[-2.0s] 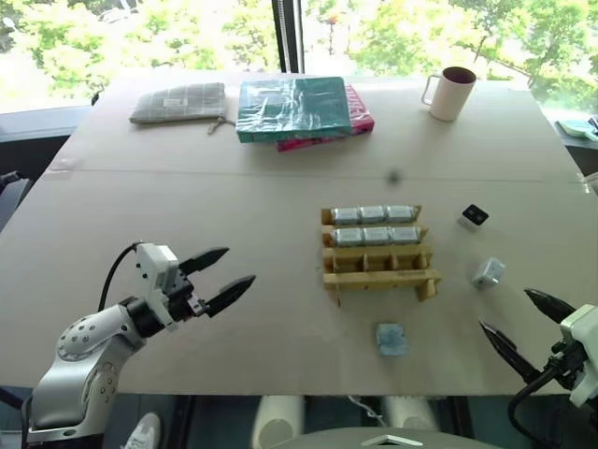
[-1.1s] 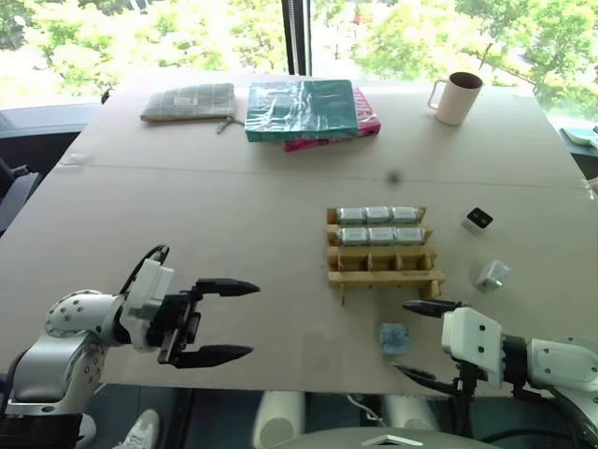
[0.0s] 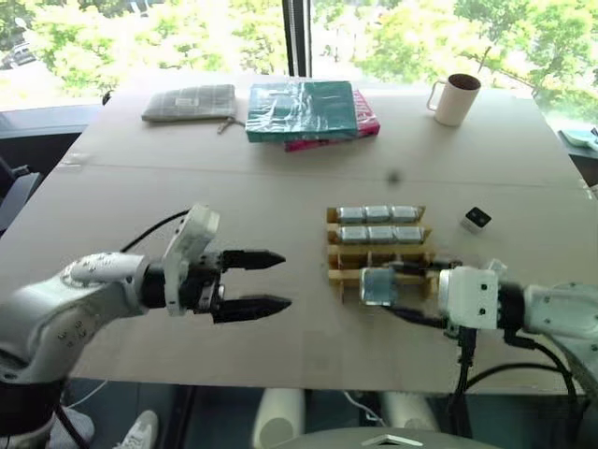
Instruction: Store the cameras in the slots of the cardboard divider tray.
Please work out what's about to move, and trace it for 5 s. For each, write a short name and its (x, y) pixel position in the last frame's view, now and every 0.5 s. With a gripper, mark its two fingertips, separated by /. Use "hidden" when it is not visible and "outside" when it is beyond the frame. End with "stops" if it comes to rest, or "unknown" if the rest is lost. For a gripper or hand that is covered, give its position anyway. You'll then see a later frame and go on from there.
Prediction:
small blue-gray camera: (378, 286) (364, 267) (360, 263) (361, 256) (359, 252) (356, 247) (354, 252) (344, 250) (339, 250) (346, 251) (347, 250)
left gripper: (286, 259)/(292, 301) (342, 235)/(357, 246) (352, 245)/(367, 256) (357, 244)/(369, 252) (359, 240)/(366, 251) (360, 236)/(364, 249) (359, 241)/(360, 256) (350, 240)/(349, 257) (350, 236)/(343, 259) (363, 222)/(358, 254) (331, 188)/(342, 214)
right gripper: (384, 265)/(379, 305) (368, 246)/(367, 284) (365, 243)/(362, 282) (375, 234)/(368, 277) (417, 228)/(406, 278) (458, 222)/(445, 279) (510, 243)/(486, 300) (522, 248)/(491, 305) (523, 249)/(489, 304) (517, 249)/(482, 301) (499, 252)/(456, 288)

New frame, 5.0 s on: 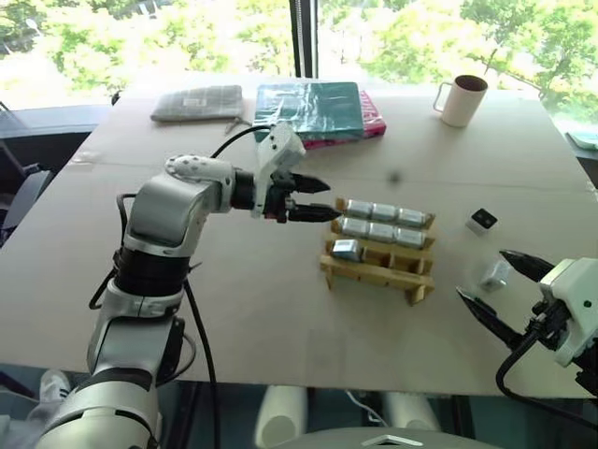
small silver camera: (496, 276) (496, 276) (494, 274) (495, 273) (502, 275) (427, 245) (374, 247) (372, 253) (376, 254) (381, 257) (380, 256)
left gripper: (331, 188)/(342, 214) (344, 212)/(353, 245) (341, 210)/(351, 241) (302, 218)/(306, 253) (301, 223)/(301, 276) (301, 225)/(307, 278) (276, 241)/(281, 293) (269, 244)/(275, 296) (267, 243)/(274, 295) (270, 239)/(276, 293) (274, 239)/(280, 291)
right gripper: (499, 252)/(456, 288) (499, 257)/(456, 294) (507, 254)/(463, 286) (518, 259)/(473, 272) (514, 268)/(486, 270) (429, 235)/(420, 254) (381, 236)/(372, 260) (378, 242)/(371, 265) (382, 242)/(373, 266) (381, 247)/(377, 270) (428, 200)/(405, 236)

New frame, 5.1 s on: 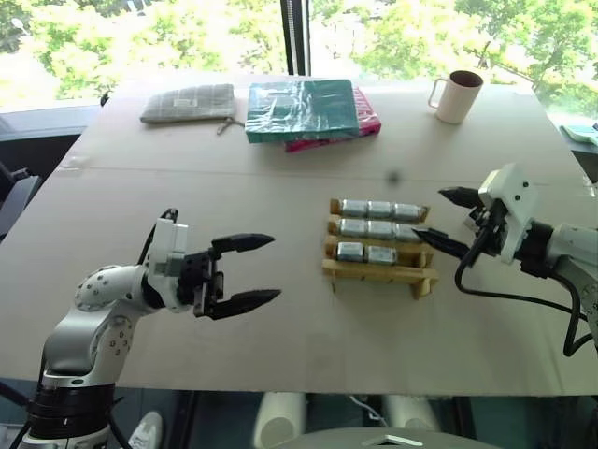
small silver camera with black face: (478, 221) (475, 218) (473, 217) (433, 203) (384, 188) (389, 197) (402, 218) (409, 240) (411, 246) stops
left gripper: (275, 239)/(281, 291) (280, 235)/(286, 290) (277, 231)/(281, 290) (320, 206)/(331, 243) (377, 179)/(392, 190) (384, 185)/(398, 195) (403, 203)/(410, 219) (413, 226)/(415, 243) (417, 232)/(417, 250) (414, 234)/(414, 253) (405, 212)/(408, 235)
right gripper: (437, 191)/(411, 229) (481, 205)/(453, 222) (478, 209)/(458, 221) (434, 189)/(420, 213) (379, 165)/(372, 207) (409, 178)/(387, 221) (507, 222)/(478, 269) (508, 232)/(479, 282) (515, 226)/(486, 279) (520, 213)/(496, 266) (514, 221)/(488, 271)

